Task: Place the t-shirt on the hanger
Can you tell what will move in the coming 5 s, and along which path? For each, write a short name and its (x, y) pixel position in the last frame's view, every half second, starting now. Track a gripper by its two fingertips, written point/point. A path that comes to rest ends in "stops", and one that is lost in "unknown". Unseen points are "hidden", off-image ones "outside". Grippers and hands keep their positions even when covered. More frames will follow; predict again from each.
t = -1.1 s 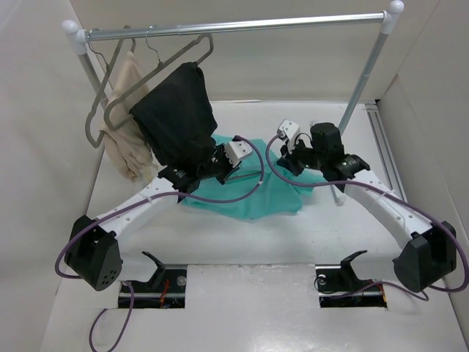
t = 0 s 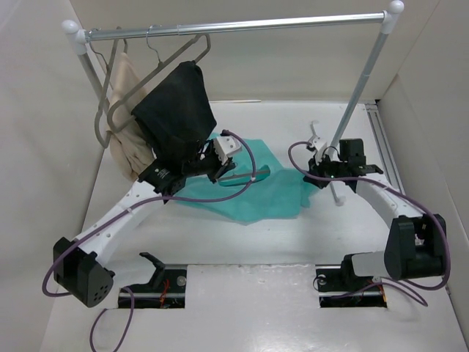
teal t-shirt: (247, 183) (245, 181) (248, 180) (258, 178) (271, 174) (274, 176) (276, 180) (279, 172) (281, 122) (327, 94) (338, 86)
grey hanger for the teal t-shirt: (229, 177) (234, 172) (234, 170) (252, 166) (274, 161) (282, 165) (288, 168) (288, 149) (294, 84) (361, 35) (358, 43)
robot's left gripper: (235, 164)/(236, 165) (235, 158)/(236, 160) (237, 156)/(238, 158) (236, 157)/(238, 161) (213, 153)/(225, 171) (211, 166)/(211, 168) (206, 162)/(207, 164) (202, 160)/(210, 171) (200, 157)/(212, 175) (201, 164)/(213, 182) (201, 165)/(214, 182)
robot's right gripper: (304, 178)/(304, 178) (309, 170)/(323, 151) (256, 178)/(256, 160) (247, 170)/(247, 169) (285, 160)/(286, 159) (298, 170)/(298, 169) (303, 174)/(303, 173) (302, 165)/(303, 164) (299, 104)/(300, 103) (364, 60)/(365, 60) (360, 58)/(361, 58)

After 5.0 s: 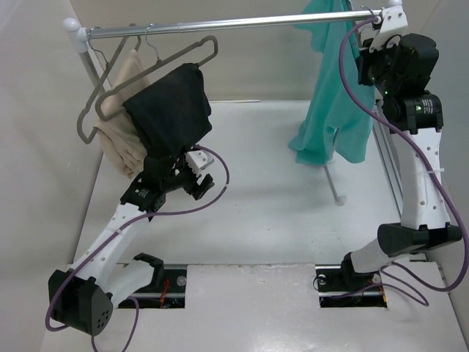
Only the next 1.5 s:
teal t-shirt: (338, 87) (334, 87) (341, 102) (345, 106)
grey hanger for the teal t-shirt: (358, 43) (355, 49) (360, 51) (361, 52)
robot's left gripper: (201, 165)/(214, 182) (202, 165)/(214, 183) (203, 167)/(215, 184) (202, 175)/(214, 192)
robot's right gripper: (360, 58)/(361, 58) (344, 83)/(379, 71) (351, 110)/(393, 88) (278, 190)/(291, 170)

